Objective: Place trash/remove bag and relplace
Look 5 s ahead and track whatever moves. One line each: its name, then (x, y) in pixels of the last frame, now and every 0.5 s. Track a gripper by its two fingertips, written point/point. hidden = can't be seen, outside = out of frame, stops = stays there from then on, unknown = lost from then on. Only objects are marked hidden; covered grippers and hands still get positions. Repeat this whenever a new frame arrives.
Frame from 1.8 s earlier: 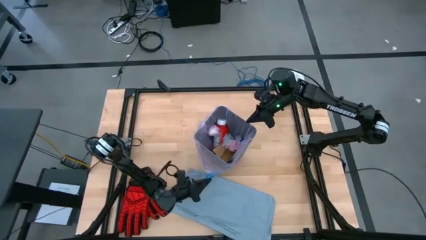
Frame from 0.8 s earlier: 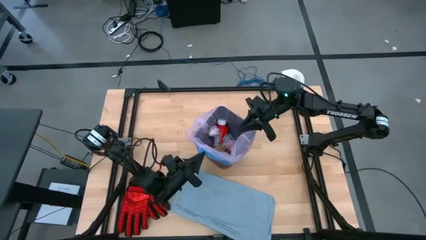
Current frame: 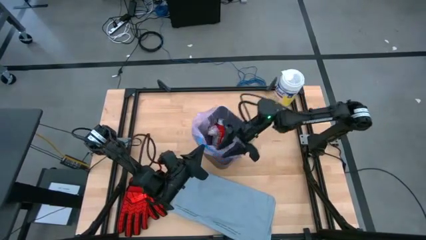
robot's left gripper: (203, 145)/(203, 145) (204, 145)/(204, 145) (202, 161)/(203, 162) (203, 141)/(212, 149) (222, 136)/(230, 152) (218, 136)/(223, 148) (210, 140)/(213, 152) (204, 144)/(205, 146) (205, 132)/(205, 133) (205, 114)/(205, 114) (202, 124)/(202, 124)
robot's right gripper: (222, 156)/(217, 150) (213, 153)/(212, 152) (214, 154)/(214, 154) (216, 153)/(216, 153) (215, 146)/(215, 146) (215, 146)/(215, 146) (215, 146)/(215, 146) (214, 145)/(214, 145) (214, 146)/(214, 146) (214, 146)/(214, 146) (225, 149)/(224, 147)

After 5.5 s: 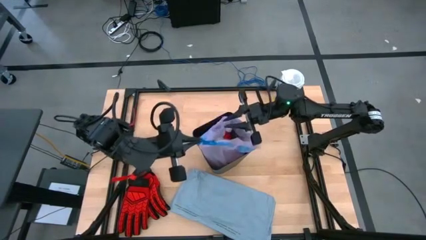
purple trash bag with blue drawstring: (227, 141) (228, 144) (228, 144) (228, 145) (228, 146) (227, 148) (226, 150) (227, 155) (226, 149) (226, 143) (225, 137)
robot's left gripper: (202, 140)/(202, 140) (204, 153)/(204, 153) (207, 159)/(207, 159) (210, 166)/(210, 167) (216, 163)/(216, 163) (210, 165)/(210, 165) (204, 187)/(204, 187) (208, 203)/(208, 203) (208, 203)/(208, 203) (206, 201)/(206, 201) (216, 170)/(217, 170)
robot's right gripper: (225, 126)/(223, 121) (216, 139)/(214, 134) (216, 143)/(212, 136) (215, 147)/(211, 138) (214, 146)/(214, 145) (214, 143)/(214, 143) (220, 128)/(220, 125) (234, 134)/(232, 127) (234, 139)/(232, 133) (235, 122)/(235, 122) (245, 107)/(245, 107)

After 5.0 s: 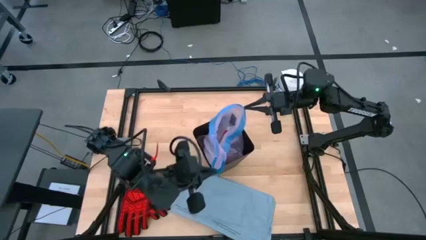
robot's left gripper: (216, 170)/(217, 170) (218, 169)/(218, 169) (217, 169)/(217, 170) (216, 170)/(216, 170) (215, 170)/(215, 170) (215, 168)/(215, 168) (216, 159)/(216, 159) (230, 145)/(230, 145) (230, 148)/(231, 148) (230, 150)/(230, 150) (219, 169)/(219, 169)
robot's right gripper: (245, 107)/(245, 107) (247, 109)/(247, 103) (242, 113)/(246, 103) (239, 112)/(242, 105) (245, 110)/(245, 110) (245, 118)/(245, 115) (247, 116)/(247, 115) (257, 104)/(257, 104) (250, 131)/(249, 123) (244, 130)/(240, 125) (248, 123)/(244, 118)

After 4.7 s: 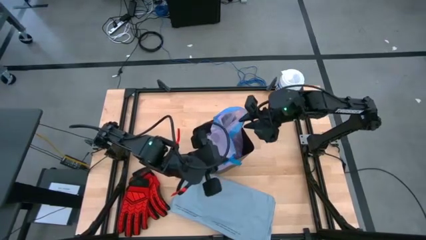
purple trash bag with blue drawstring: (226, 137) (226, 138) (227, 138) (229, 137) (228, 135) (225, 134) (222, 134) (222, 133) (224, 136) (220, 141) (220, 144)
robot's left gripper: (227, 160)/(227, 160) (219, 168)/(219, 169) (219, 168)/(219, 168) (218, 168)/(218, 168) (219, 163)/(219, 163) (228, 155)/(228, 155) (214, 128)/(214, 129) (220, 131)/(220, 132) (216, 127)/(218, 129) (222, 126)/(227, 134) (218, 120)/(228, 133)
robot's right gripper: (243, 127)/(239, 122) (248, 117)/(245, 112) (253, 111)/(252, 108) (259, 107)/(259, 107) (263, 89)/(263, 89) (252, 91)/(252, 91) (232, 110)/(232, 110) (237, 103)/(237, 103) (244, 104)/(244, 104) (231, 121)/(231, 121) (232, 128)/(232, 128)

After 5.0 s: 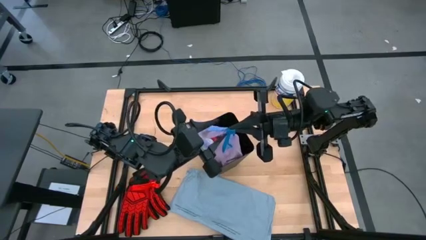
purple trash bag with blue drawstring: (220, 144) (219, 146) (219, 145) (218, 143) (219, 142) (220, 141) (220, 141) (220, 140) (220, 134) (219, 131) (218, 127)
robot's left gripper: (218, 120)/(228, 133) (230, 125)/(238, 138) (236, 140)/(236, 140) (224, 122)/(224, 122) (228, 118)/(228, 118) (227, 116)/(227, 116) (221, 105)/(221, 105) (221, 101)/(221, 101) (215, 88)/(215, 88) (213, 69)/(213, 69) (215, 63)/(215, 63)
robot's right gripper: (232, 128)/(232, 128) (232, 131)/(232, 131) (232, 135)/(232, 135) (258, 130)/(256, 122) (234, 138)/(230, 124) (225, 132)/(225, 130) (224, 136)/(224, 136) (223, 136)/(223, 136) (233, 111)/(233, 104) (226, 115)/(225, 93) (207, 115)/(207, 98)

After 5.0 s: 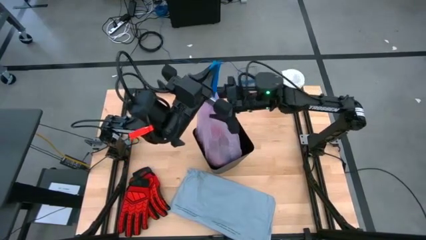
purple trash bag with blue drawstring: (218, 127) (217, 125) (221, 116) (231, 97) (241, 71) (242, 88) (250, 97) (252, 97) (250, 92) (227, 88) (206, 76)
robot's left gripper: (215, 63)/(215, 63) (214, 59)/(214, 59) (210, 55)/(211, 56) (208, 57)/(220, 68) (199, 78)/(213, 90) (213, 75)/(228, 90) (233, 69)/(247, 88) (254, 71)/(263, 88) (261, 87)/(261, 88) (228, 60)/(228, 61) (196, 59)/(196, 59)
robot's right gripper: (207, 115)/(207, 98) (205, 113)/(205, 113) (211, 105)/(211, 105) (224, 75)/(224, 75) (243, 45)/(243, 45) (243, 60)/(243, 60) (247, 76)/(247, 76) (243, 76)/(243, 76) (242, 74)/(242, 74) (237, 74)/(237, 70) (244, 79)/(244, 71)

